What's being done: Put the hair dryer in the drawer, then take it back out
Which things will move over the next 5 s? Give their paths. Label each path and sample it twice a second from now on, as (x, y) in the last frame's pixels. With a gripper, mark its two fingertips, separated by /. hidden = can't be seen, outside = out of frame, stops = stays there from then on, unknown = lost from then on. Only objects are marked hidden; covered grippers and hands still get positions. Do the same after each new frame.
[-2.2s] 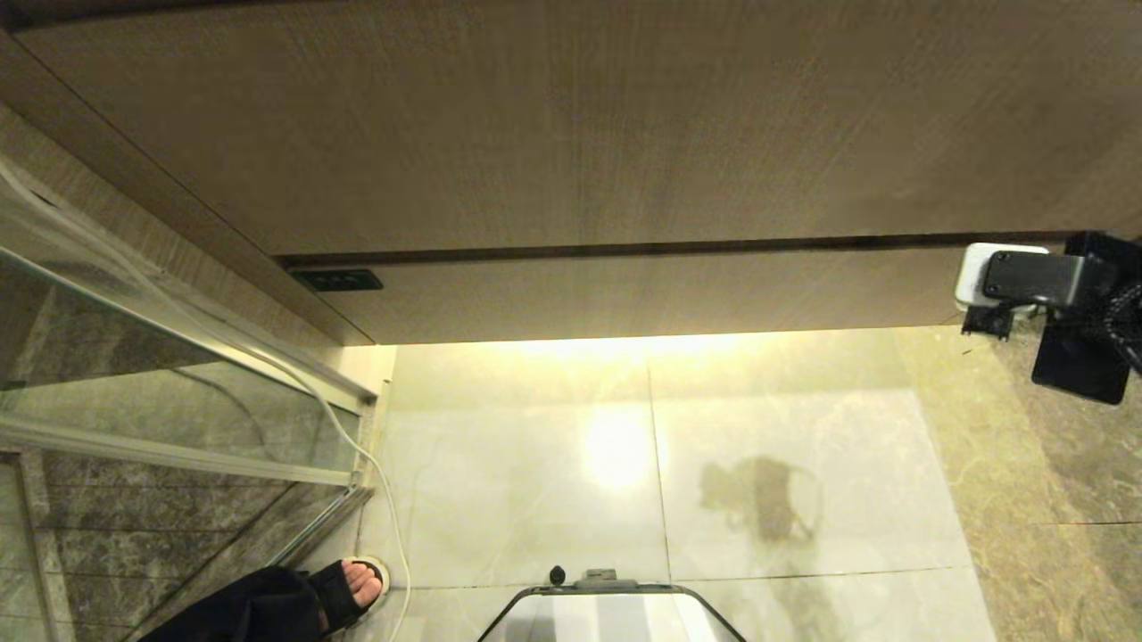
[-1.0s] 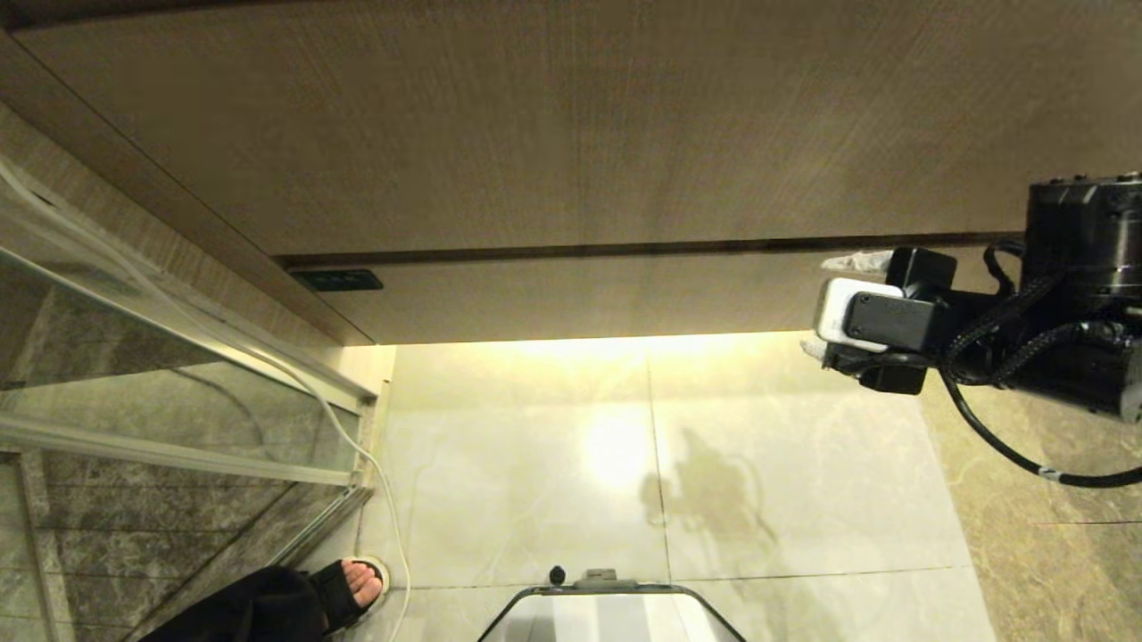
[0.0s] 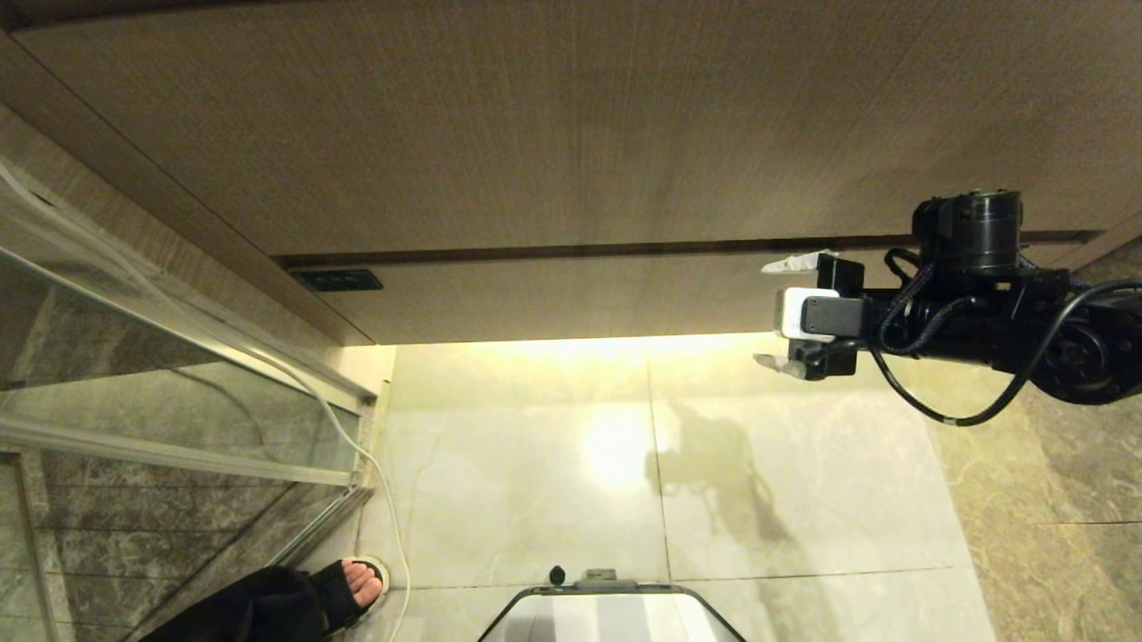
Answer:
wooden drawer: (680, 289) (680, 289) (680, 289) (680, 289) (680, 289) (680, 291) (684, 326) (688, 356) (688, 356) (690, 377) (695, 407)
white hair dryer: hidden hidden hidden hidden hidden hidden hidden (890, 292) (892, 294) (896, 311) (903, 329)
robot's right gripper: (755, 362)/(763, 275) (754, 348)/(760, 264) (755, 338)/(764, 256) (757, 328)/(770, 247) (755, 328)/(768, 250) (777, 359)/(791, 283) (812, 408)/(828, 334) (856, 447)/(875, 368) (954, 520)/(977, 426) (958, 478)/(1024, 398) (1012, 430)/(1070, 375)

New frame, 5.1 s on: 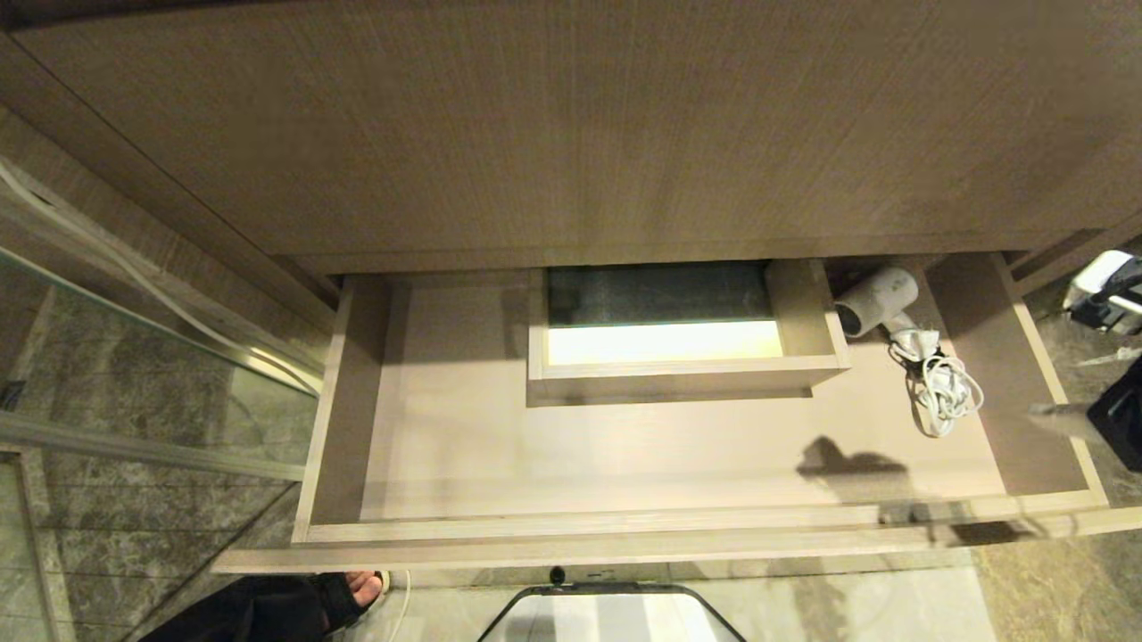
wooden drawer: (696, 416) (698, 438) (698, 442) (698, 442) (698, 442) (698, 442) (698, 442) (698, 442) (698, 442) (700, 443) (728, 459)
white hair dryer: (905, 333) (911, 352) (914, 357) (914, 357) (912, 357) (911, 359) (937, 365) (1024, 397) (1117, 385) (1140, 196) hidden
robot's right gripper: (1032, 411)/(1081, 369) (1066, 352)/(1068, 351) (1007, 384)/(1052, 364) (945, 392)/(1000, 368) (899, 395)/(949, 372) (905, 386)/(928, 370) (929, 382)/(953, 366) (1047, 414)/(1077, 394) outside outside outside

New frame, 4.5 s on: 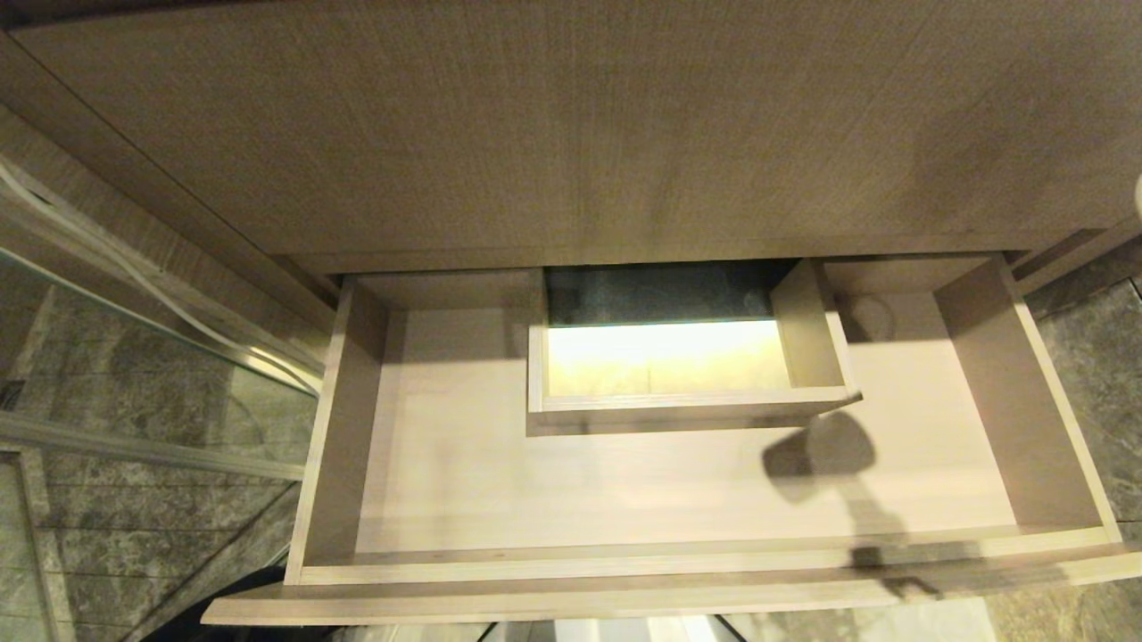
wooden drawer: (698, 442) (726, 458) (755, 474) (782, 489) (794, 501) (774, 489) (705, 458) (699, 456) (699, 431) (698, 417) (698, 420)
white hair dryer: (1140, 196) hidden hidden hidden (1138, 62) (1140, 64) hidden (1131, 133) (1130, 143) (1127, 159) (1120, 194)

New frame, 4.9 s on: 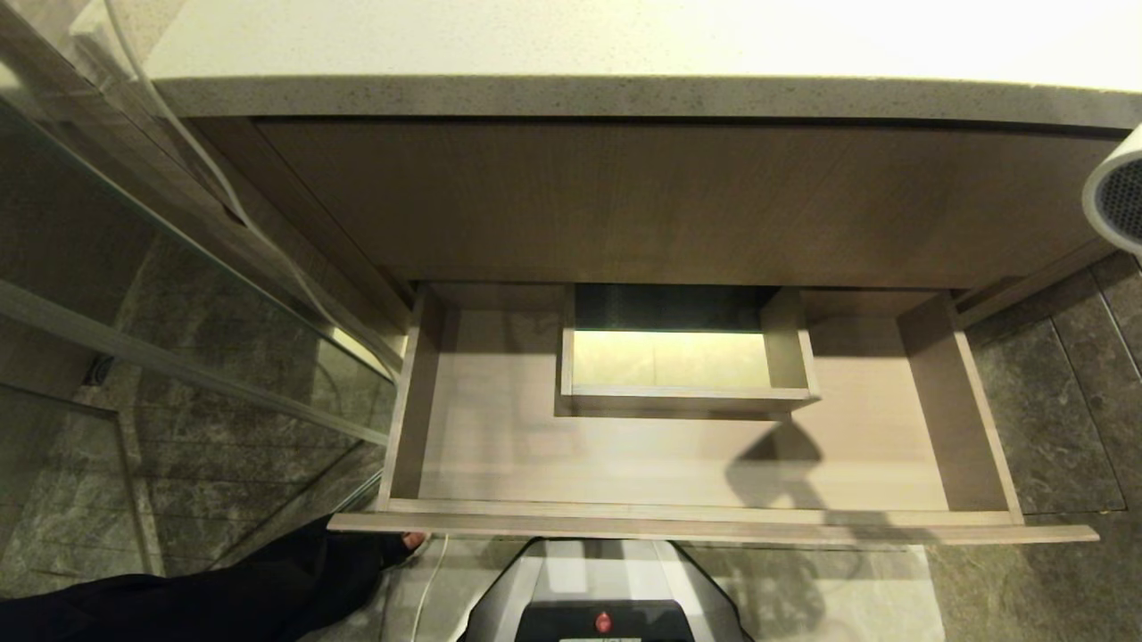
wooden drawer: (698, 417) (699, 437) (701, 490) (705, 510) stops
white hair dryer: (1121, 193) (1117, 204) (1121, 207) (1107, 200) (1061, 152) (1000, 111) (929, 124) (885, 134) (879, 135) (884, 126) (886, 125)
robot's right gripper: outside outside outside outside outside outside outside (1056, 60)/(1041, 32) (968, 113)/(960, 85) (947, 103)/(943, 74) (1003, 82)/(997, 42)

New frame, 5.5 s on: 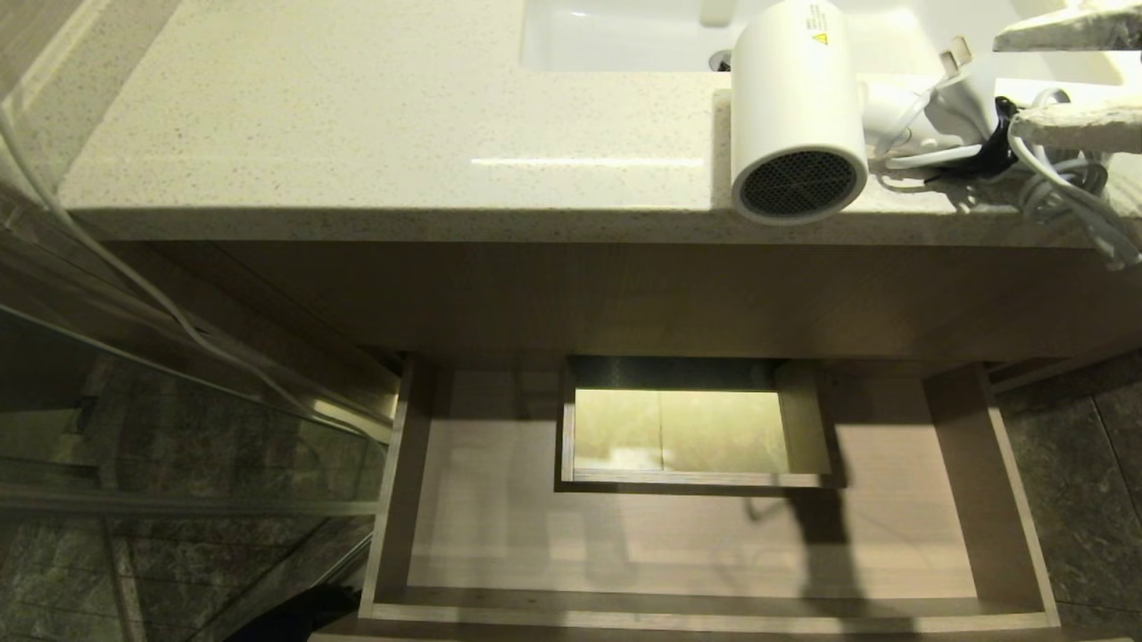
wooden drawer: (705, 512) (705, 512) (705, 512) (701, 487) (698, 432) (693, 384) (699, 376) (711, 403) (718, 431) (725, 451) (729, 458)
white hair dryer: (887, 127) (887, 127) (887, 127) (863, 89) (828, 36) (798, 4) hidden hidden hidden hidden hidden
robot's right gripper: (1039, 113)/(1023, 19) outside outside outside outside outside outside outside outside outside outside

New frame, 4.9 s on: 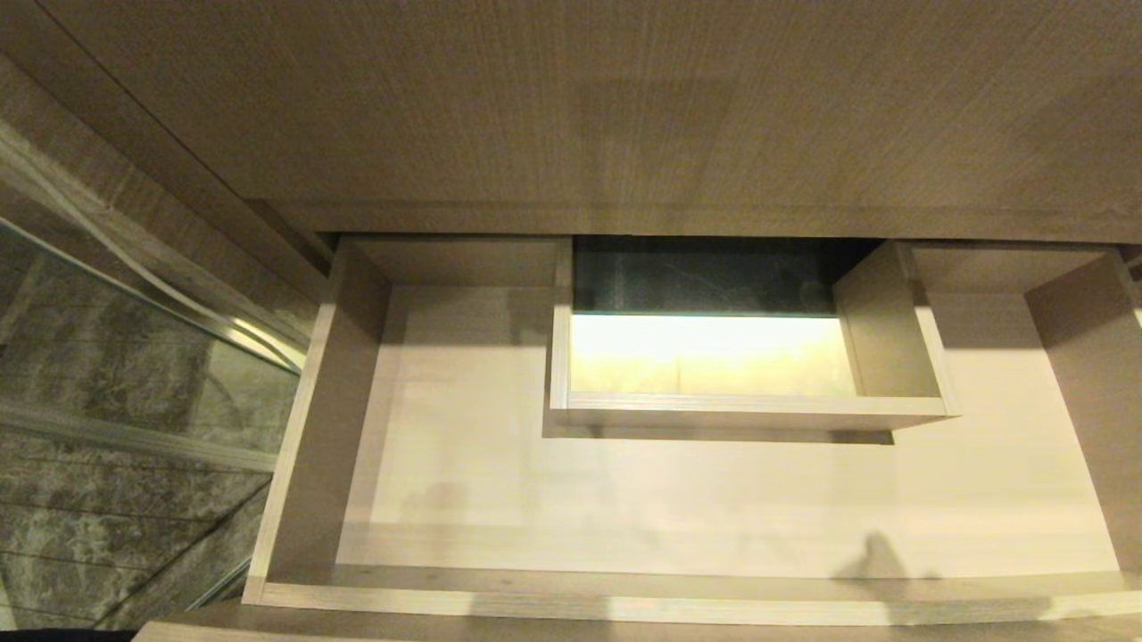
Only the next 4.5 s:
wooden drawer: (728, 457) (732, 464) (732, 464) (732, 464) (732, 464) (732, 464) (732, 460) (729, 448) (725, 412) (720, 362)

